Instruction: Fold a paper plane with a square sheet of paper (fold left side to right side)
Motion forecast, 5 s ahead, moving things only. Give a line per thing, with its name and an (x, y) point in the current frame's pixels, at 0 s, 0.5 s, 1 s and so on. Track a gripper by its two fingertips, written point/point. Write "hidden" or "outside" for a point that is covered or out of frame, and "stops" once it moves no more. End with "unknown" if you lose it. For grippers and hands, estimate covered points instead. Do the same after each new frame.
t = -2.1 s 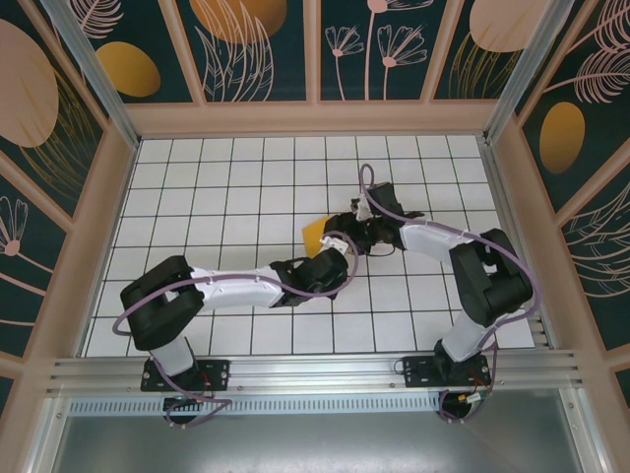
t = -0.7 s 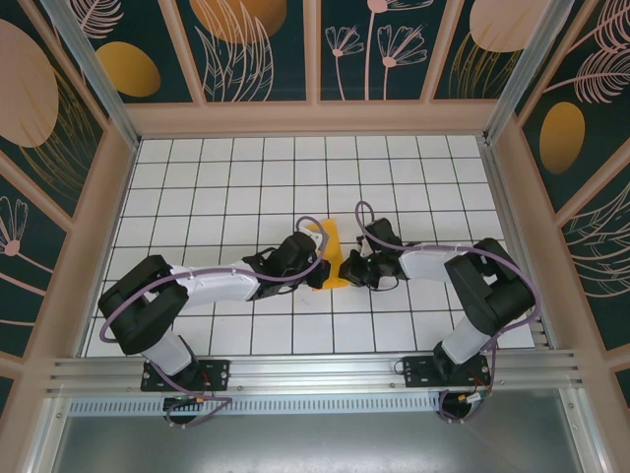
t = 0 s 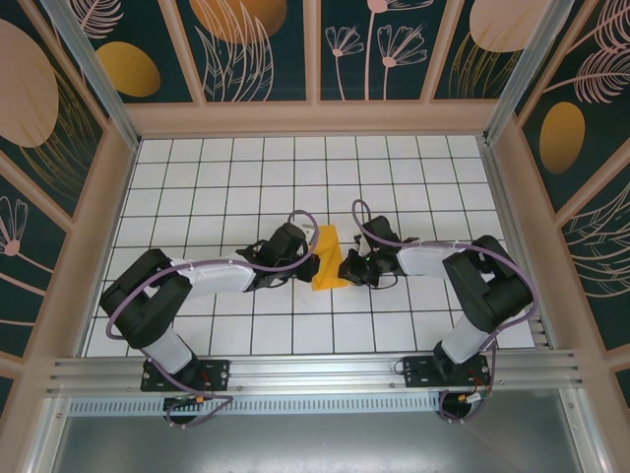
robot's right gripper: (339, 277)/(341, 278) (339, 277)/(341, 278) (339, 277)/(341, 278) (339, 277)/(341, 278) (339, 277)/(340, 278) (338, 277)/(340, 278) (338, 277)/(340, 278) (338, 277)/(340, 278) (339, 275)/(341, 276) (330, 255)/(332, 256) (327, 257)/(329, 258)

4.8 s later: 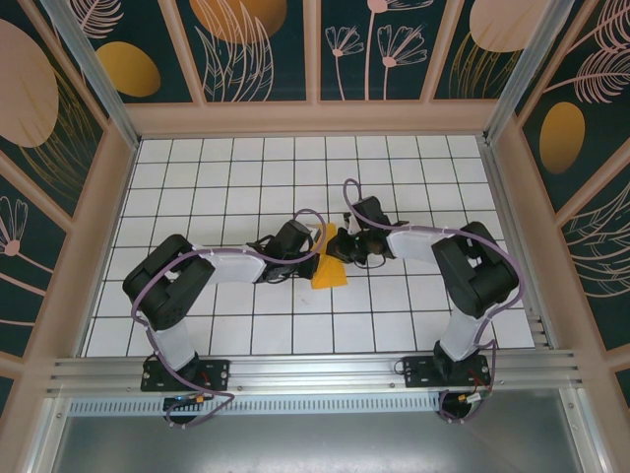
robot's left gripper: (314, 263)/(315, 263) (314, 263)/(315, 263) (314, 261)/(315, 261) (317, 248)/(324, 251) (328, 271)/(334, 273) (322, 280)/(327, 282) (320, 282)/(323, 283) stops
robot's right gripper: (327, 253)/(328, 254) (328, 257)/(330, 258) (329, 259)/(330, 260) (329, 259)/(330, 259) (330, 258)/(331, 259) (330, 258)/(331, 259) (331, 258)/(332, 258) (336, 260)/(336, 260) (325, 268)/(325, 268) (322, 268)/(323, 268) (333, 253)/(333, 254)

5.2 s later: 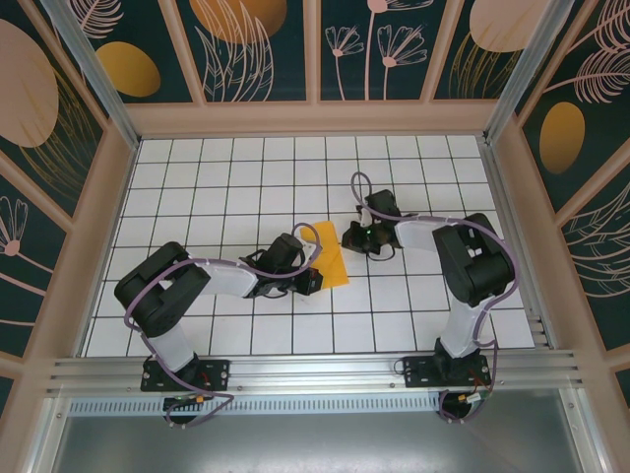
robot's left gripper: (321, 283)/(322, 283) (321, 283)/(321, 284) (321, 283)/(321, 284) (323, 275)/(324, 275) (324, 279)/(324, 279) (318, 285)/(319, 286) (311, 292)/(311, 292) (320, 279)/(320, 279) (319, 281)/(319, 281) (308, 295)/(308, 295) (291, 256)/(305, 256)
robot's right gripper: (343, 244)/(344, 244) (336, 248)/(337, 248) (328, 258)/(328, 258) (328, 257)/(329, 257) (328, 257)/(329, 258) (329, 258)/(329, 258) (329, 258)/(329, 258) (329, 258)/(329, 258) (329, 258)/(329, 258) (329, 259)/(329, 259) (324, 243)/(335, 246)

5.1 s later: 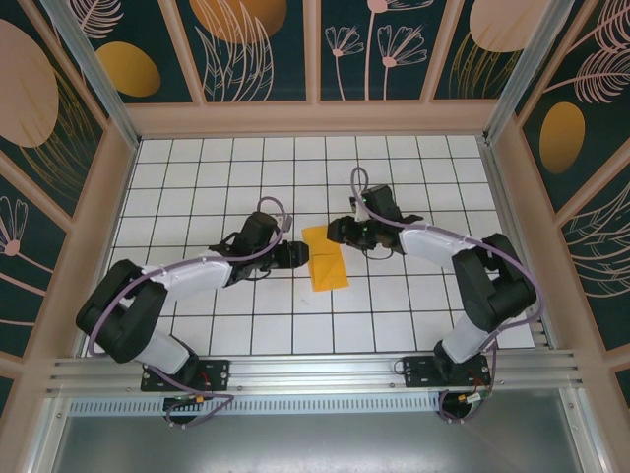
orange sheet of paper: (325, 258) (324, 257) (324, 257) (331, 239) (349, 196) (337, 171) (334, 168) (323, 171) (310, 175) (300, 205) (302, 230)
robot's left gripper: (294, 254)/(308, 253) (317, 256)/(318, 256) (312, 252)/(313, 252) (305, 253)/(311, 253) (283, 202)/(311, 197) (315, 190)/(331, 188) (326, 189)/(331, 188) (325, 191)/(325, 191) (306, 198)/(306, 198) (289, 229)/(289, 229) (302, 250)/(302, 251)
robot's right gripper: (328, 235)/(341, 239) (345, 247)/(358, 252) (331, 255)/(343, 261) (323, 256)/(325, 256) (355, 202)/(355, 202) (347, 176)/(347, 176) (339, 176)/(340, 176) (341, 177)/(341, 177) (376, 181)/(390, 188) (413, 219)/(432, 229) (417, 227)/(436, 237)

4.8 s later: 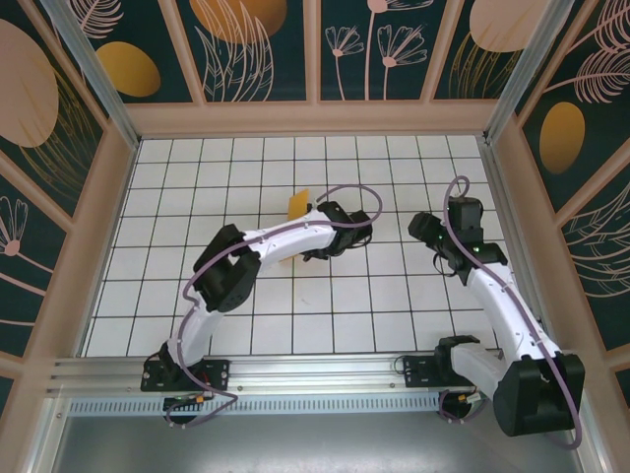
orange sheet of paper: (294, 225) (314, 237) (315, 238) (316, 238) (316, 239) (316, 240) (317, 241) (319, 242) (322, 242) stops
robot's left gripper: (294, 242)/(295, 242) (317, 251)/(326, 254) (312, 230)/(333, 233) (276, 221)/(298, 214) (280, 220)/(297, 212) (288, 235)/(302, 228) (296, 240)/(309, 234) (301, 242)/(307, 239) (306, 244)/(306, 243) (309, 248)/(309, 247) (309, 248)/(310, 247)
robot's right gripper: (417, 223)/(436, 234) (415, 231)/(434, 242) (396, 230)/(413, 240) (336, 211)/(349, 217) (316, 207)/(328, 211) (324, 215)/(330, 217) (325, 216)/(329, 217) (324, 216)/(329, 217) (325, 211)/(339, 212) (314, 267)/(338, 251) (309, 283)/(329, 261)

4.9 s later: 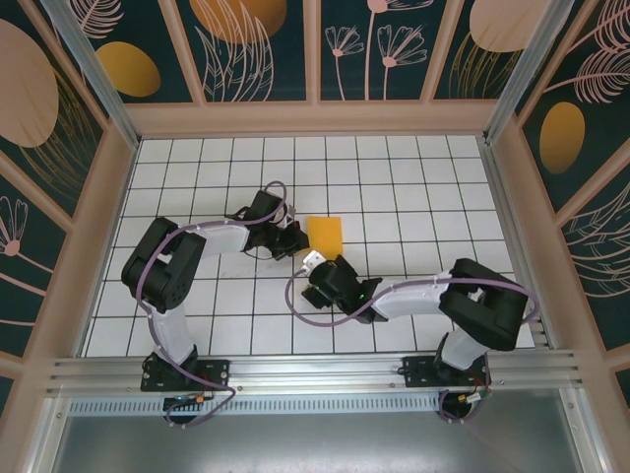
robot's left gripper: (309, 248)/(310, 247) (309, 248)/(310, 248) (308, 249)/(309, 249) (292, 230)/(300, 227) (316, 227)/(321, 225) (317, 234)/(322, 232) (318, 234)/(322, 232) (318, 234)/(322, 233) (318, 234)/(322, 233) (316, 232)/(323, 230) (300, 225)/(306, 223)
robot's right gripper: (311, 285)/(332, 263) (311, 270)/(321, 259) (314, 267)/(315, 266) (313, 268)/(313, 267) (312, 268)/(313, 267) (315, 261)/(316, 261) (323, 254)/(323, 254) stops

